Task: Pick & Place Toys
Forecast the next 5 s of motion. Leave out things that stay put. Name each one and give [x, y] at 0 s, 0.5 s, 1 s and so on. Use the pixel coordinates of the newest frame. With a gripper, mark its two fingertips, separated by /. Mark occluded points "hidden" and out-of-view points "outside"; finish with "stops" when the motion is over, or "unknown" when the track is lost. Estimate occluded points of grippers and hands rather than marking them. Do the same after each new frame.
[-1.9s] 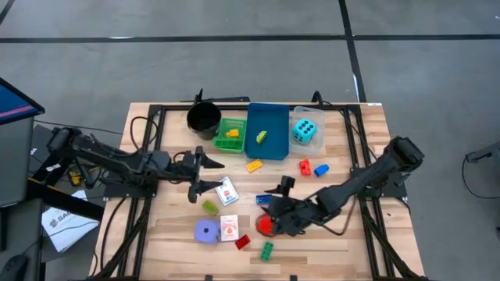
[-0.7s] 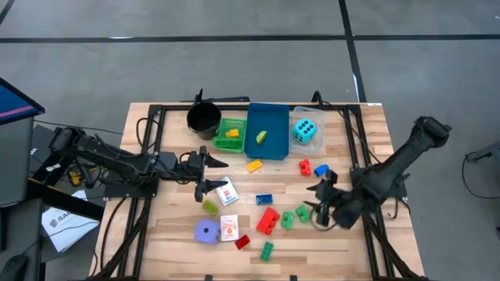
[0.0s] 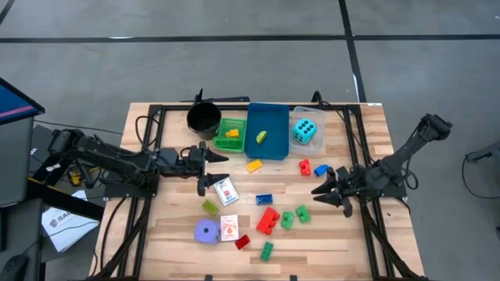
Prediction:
robot's left gripper: [229, 160]/[230, 175] [229, 164]/[229, 177] [228, 156]/[229, 169] [215, 124]/[217, 128] [218, 121]/[220, 128] [230, 153]/[233, 163] [240, 173]/[244, 183] [244, 166]/[250, 177] [243, 164]/[249, 174] stops
robot's right gripper: [313, 199]/[311, 193] [311, 192]/[310, 186] [306, 180]/[306, 174] [306, 152]/[307, 150] [310, 137]/[310, 137] [301, 145]/[301, 145] [290, 156]/[290, 155] [289, 168]/[287, 167] stops

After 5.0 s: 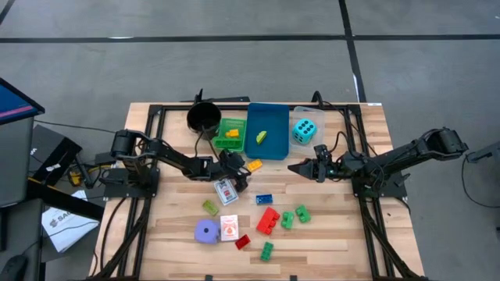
yellow toy brick: [254, 165] [255, 165] [255, 165] [258, 166] [245, 147] [239, 137] [248, 133] [262, 134] [273, 142] [277, 145] [277, 145]
robot's left gripper: [245, 163]/[251, 173] [247, 165]/[253, 174] [249, 167]/[253, 172] [255, 171]/[258, 175] [240, 151]/[244, 155] [226, 133]/[231, 138] [248, 137]/[252, 141] [259, 132]/[263, 135] [262, 138]/[266, 140] [255, 151]/[255, 157] [250, 161]/[251, 167]
robot's right gripper: [288, 168]/[287, 167] [288, 168]/[287, 167] [288, 168]/[287, 167] [288, 168]/[287, 167] [291, 161]/[289, 159] [290, 158]/[289, 156] [294, 157]/[292, 155] [294, 160]/[292, 158] [295, 168]/[292, 165] [289, 189]/[287, 185] [281, 190]/[280, 183]

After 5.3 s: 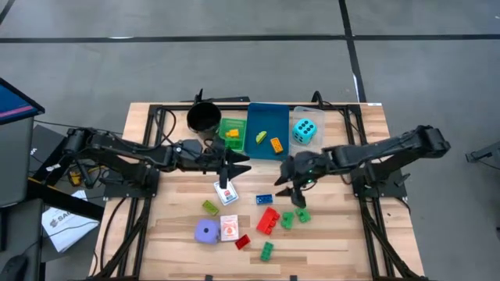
robot's left gripper: [250, 159]/[251, 167] [250, 159]/[251, 167] [243, 158]/[246, 167] [220, 167]/[222, 176] [222, 174]/[224, 183] [224, 172]/[225, 180] [223, 169]/[226, 176] stops
robot's right gripper: [275, 197]/[274, 187] [263, 217]/[261, 203] [271, 215]/[267, 202] [268, 211]/[265, 198] [259, 199]/[259, 187] [263, 208]/[263, 197] [270, 206]/[268, 196] [271, 204]/[269, 192] [273, 205]/[272, 192] [269, 207]/[268, 196] [263, 208]/[262, 197]

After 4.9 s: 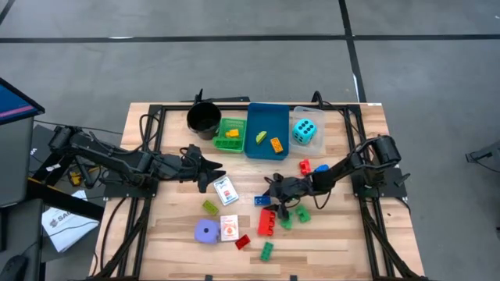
blue rectangular toy brick: [262, 201] [262, 201] [262, 201] [266, 180] [271, 159] [268, 144] [269, 125] [266, 120] [252, 119] [254, 147] [255, 153]
robot's left gripper: [223, 166]/[226, 172] [222, 165]/[226, 171] [222, 165]/[225, 171] [222, 165]/[225, 171] [222, 158]/[226, 164] [221, 148]/[226, 153] stops
robot's right gripper: [263, 208]/[262, 196] [265, 206]/[264, 200] [263, 205]/[263, 199] [263, 187]/[264, 181] [268, 161]/[270, 157] [267, 146]/[269, 146] [269, 129]/[271, 130] [267, 124]/[270, 124] [251, 123]/[255, 121] [255, 126]/[260, 123] [262, 131]/[265, 128]

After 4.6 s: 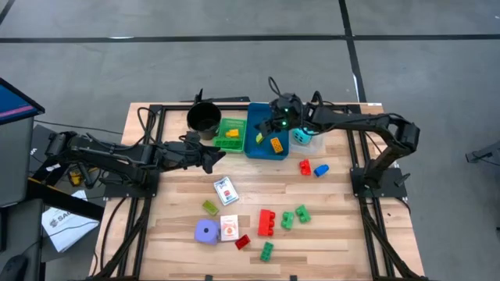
robot's right gripper: [254, 127]/[259, 124] [266, 133]/[269, 130] [291, 144]/[295, 141] [295, 141]/[295, 141] [297, 142]/[297, 142] [302, 139]/[302, 139] [302, 138]/[302, 138] [300, 138]/[300, 138] [298, 145]/[298, 145] [304, 135]/[304, 135] [306, 135]/[306, 135]

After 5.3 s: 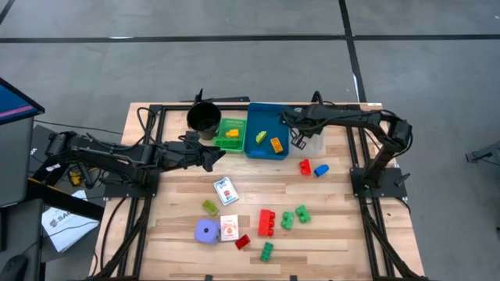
robot's left gripper: [221, 148]/[226, 151] [221, 149]/[226, 152] [221, 149]/[226, 152] [221, 148]/[226, 151] [221, 149]/[226, 153] [220, 151]/[225, 157] [197, 194]/[192, 202] [195, 198]/[189, 206] [200, 207]/[196, 216] [203, 210]/[200, 223] [208, 207]/[198, 224]
robot's right gripper: [308, 129]/[308, 129] [309, 128]/[309, 128] [306, 133]/[306, 133] [309, 123]/[309, 123] [273, 145]/[273, 144] [269, 198]/[269, 188] [224, 204]/[224, 197] [216, 204]/[218, 200] [215, 200]/[218, 196] [215, 199]/[218, 195] [216, 204]/[219, 200]

